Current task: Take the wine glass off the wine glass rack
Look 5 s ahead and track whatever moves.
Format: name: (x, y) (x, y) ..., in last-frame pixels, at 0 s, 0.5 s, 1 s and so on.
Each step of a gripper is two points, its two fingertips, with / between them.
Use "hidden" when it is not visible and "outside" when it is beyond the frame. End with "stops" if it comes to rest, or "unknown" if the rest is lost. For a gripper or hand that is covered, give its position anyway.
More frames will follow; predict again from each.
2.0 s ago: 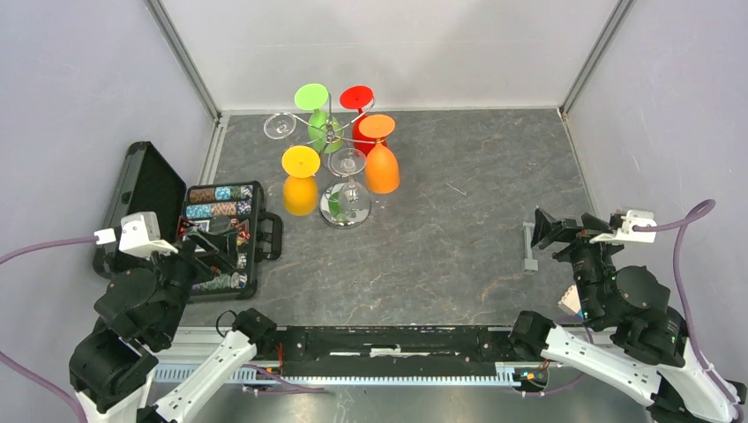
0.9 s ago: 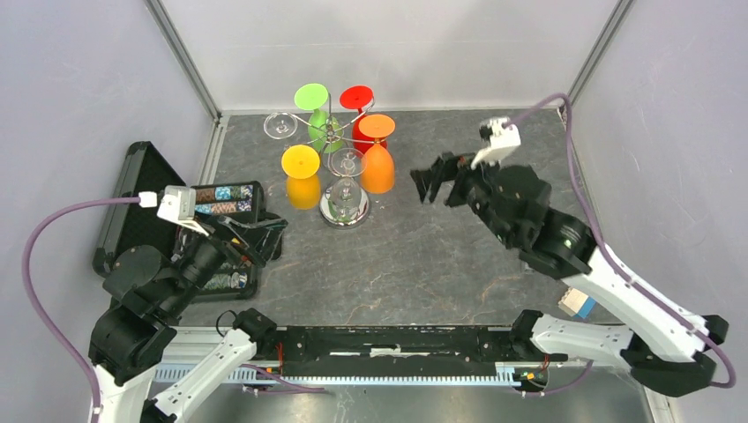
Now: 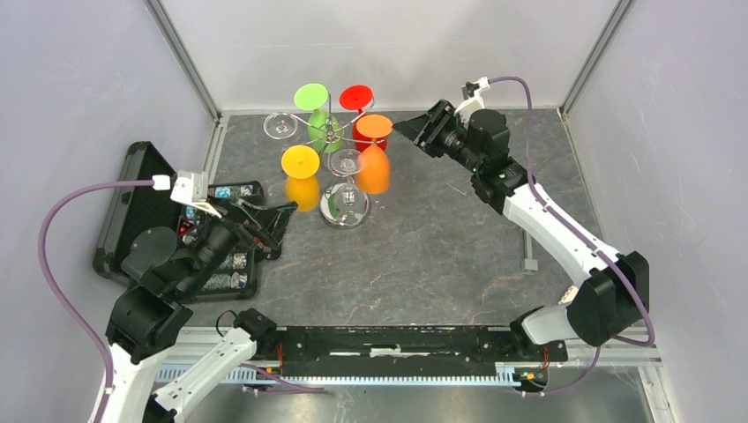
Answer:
orange wine glass: (373, 158) (375, 159) (376, 158) (375, 156) (374, 151) (385, 146) (376, 146) (375, 142) (396, 139) (426, 150) (448, 158)
robot's left gripper: (265, 194)/(296, 199) (263, 191)/(294, 193) (266, 190)/(298, 192) (265, 188)/(298, 189) (262, 187)/(296, 187) (260, 187)/(294, 186) (257, 186)/(291, 185) (254, 187)/(289, 185) (268, 189)/(301, 194) (331, 196)/(346, 210) (367, 194)/(372, 201)
robot's right gripper: (396, 124)/(405, 130) (396, 108)/(407, 116) (391, 117)/(398, 122) (389, 120)/(390, 121) (389, 119)/(389, 119) (399, 120)/(399, 120) (387, 125)/(387, 125) (384, 113)/(384, 113) (412, 109)/(412, 109) (453, 137)/(453, 137) (484, 147)/(484, 147)

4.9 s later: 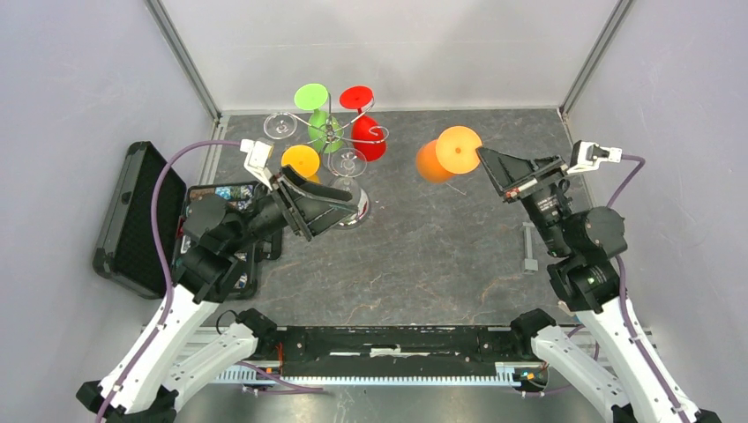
orange wine glass: (446, 157) (451, 161) (444, 170) (425, 185) (425, 189) (432, 185) stops
robot's left gripper: (353, 194)/(359, 204) (397, 189)/(407, 188) (411, 176)/(415, 173) (415, 166)/(410, 166) (415, 165)/(415, 165) (432, 169)/(432, 169) (457, 169)/(457, 169) (445, 176)/(445, 176) (447, 176)/(452, 178) (443, 168)/(463, 179) (441, 143)/(475, 161)
robot's right gripper: (480, 145)/(480, 145) (492, 155)/(492, 155) (485, 163)/(485, 163) (488, 165)/(488, 165) (502, 156)/(502, 156) (506, 144)/(514, 149) (536, 180)/(553, 188) (532, 198)/(551, 205) (529, 200)/(548, 207) (524, 200)/(543, 206) (516, 200)/(536, 206)

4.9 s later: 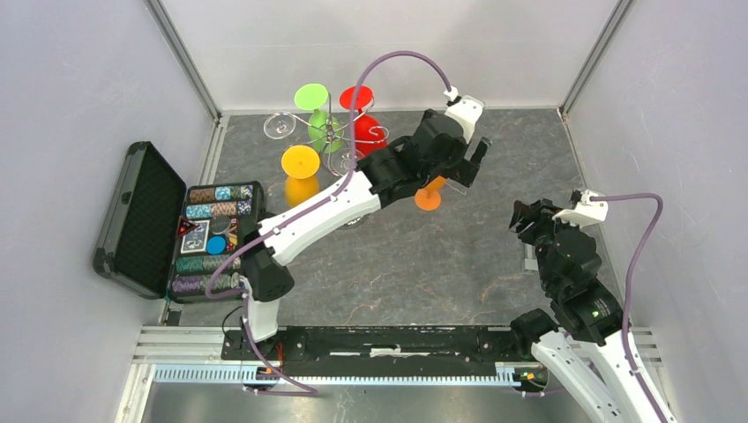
clear wine glass: (347, 185) (347, 185) (347, 185) (347, 185) (347, 185) (346, 184) (351, 182) (347, 185) (340, 181) (346, 161) (363, 161)
robot's left gripper: (441, 145)/(475, 162) (394, 133)/(430, 148) (295, 136)/(331, 139) (280, 161)/(314, 167) (274, 169)/(307, 179) (275, 170)/(308, 180) (275, 170)/(309, 180) (275, 169)/(309, 180) (275, 169)/(309, 179) (274, 168)/(307, 178) (281, 168)/(314, 179)
robot's right gripper: (518, 200)/(537, 206) (492, 196)/(519, 201) (434, 176)/(449, 177) (381, 163)/(390, 170) (358, 150)/(365, 157) (356, 155)/(358, 158) (356, 156)/(356, 156) (354, 160)/(354, 160) (343, 157)/(343, 157) (353, 142)/(353, 142) (374, 145)/(374, 145)

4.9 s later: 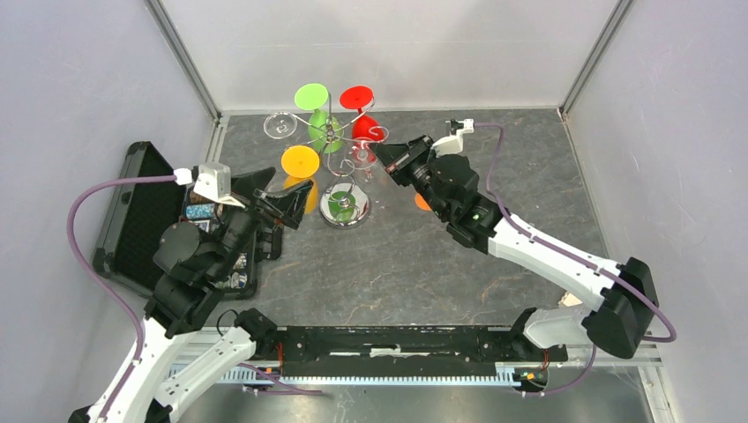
clear wine glass: (361, 160) (383, 165) (392, 177) (391, 187) (389, 190) (389, 190) (385, 175) (367, 156) (363, 156) (366, 159) (367, 160)
robot's left gripper: (279, 168)/(312, 179) (330, 165)/(354, 192) (384, 175)/(395, 216) (406, 173)/(412, 195) (409, 186)/(412, 205) (410, 195)/(410, 196) (403, 174)/(403, 174) (363, 122)/(363, 122) (360, 126)/(360, 126) (361, 129)/(361, 129) (364, 131)/(364, 131)
robot's right gripper: (373, 144)/(373, 144) (398, 148)/(398, 148) (416, 161)/(416, 161) (411, 170)/(411, 170) (409, 172)/(409, 172) (408, 173)/(408, 173) (425, 174)/(427, 178) (415, 189)/(418, 187) (398, 193)/(396, 190) (390, 185)/(388, 183) (395, 185)/(391, 184)

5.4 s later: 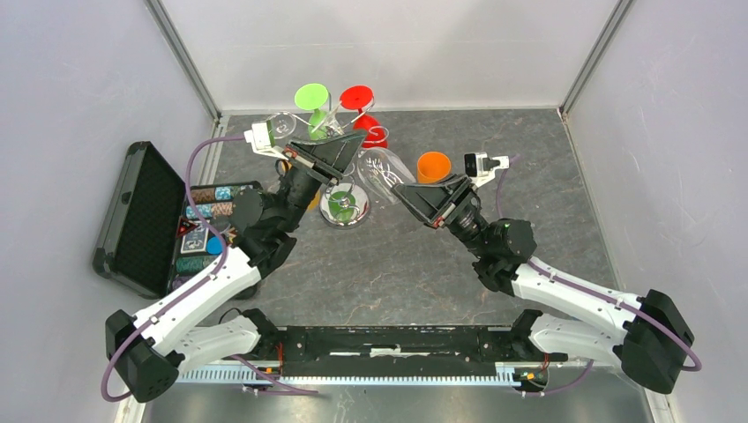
clear wine glass: (368, 160) (373, 159) (436, 133) (498, 108) hidden (473, 176) (473, 179) (474, 182) (476, 187) (481, 189) (482, 189)
robot's left gripper: (366, 131)/(366, 131) (367, 135)/(369, 142) (351, 142)/(362, 148) (311, 149)/(338, 159) (262, 163)/(295, 167) (256, 169)/(291, 173) (259, 171)/(294, 176) (267, 171)/(301, 178) (270, 171)/(304, 178) (260, 172)/(294, 178) (252, 173)/(287, 174)
robot's right gripper: (395, 184)/(394, 184) (399, 180)/(399, 180) (418, 161)/(418, 161) (489, 124)/(489, 124) (493, 168)/(493, 168) (475, 190)/(475, 190) (473, 195)/(473, 195) (472, 197)/(473, 197) (468, 191)/(478, 186) (471, 180)/(485, 173) (472, 171)/(488, 164)

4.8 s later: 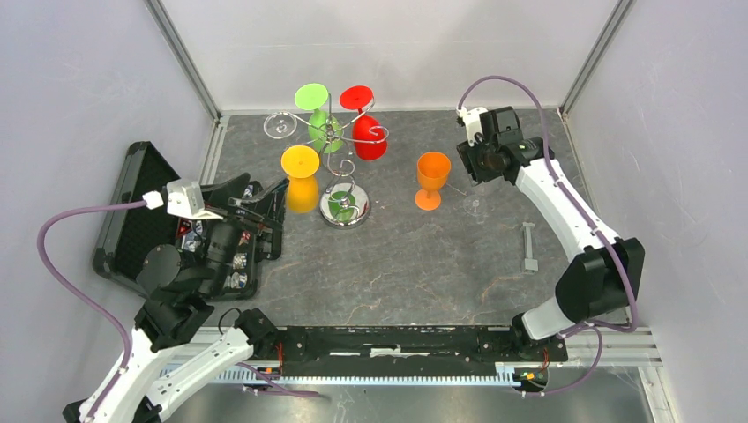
robot's left gripper: (252, 172)/(287, 176) (272, 159)/(309, 156) (250, 136)/(282, 125) (263, 153)/(282, 142) (274, 163)/(283, 157) (286, 166)/(290, 162) (286, 168)/(291, 163) (284, 169)/(290, 163) (287, 164)/(290, 161) (290, 163)/(293, 159) (293, 159)/(293, 159)
robot's right gripper: (472, 176)/(488, 170) (468, 160)/(488, 152) (465, 173)/(485, 165) (465, 185)/(485, 177) (473, 185)/(490, 178) (477, 185)/(492, 180) (478, 186)/(491, 182) stops

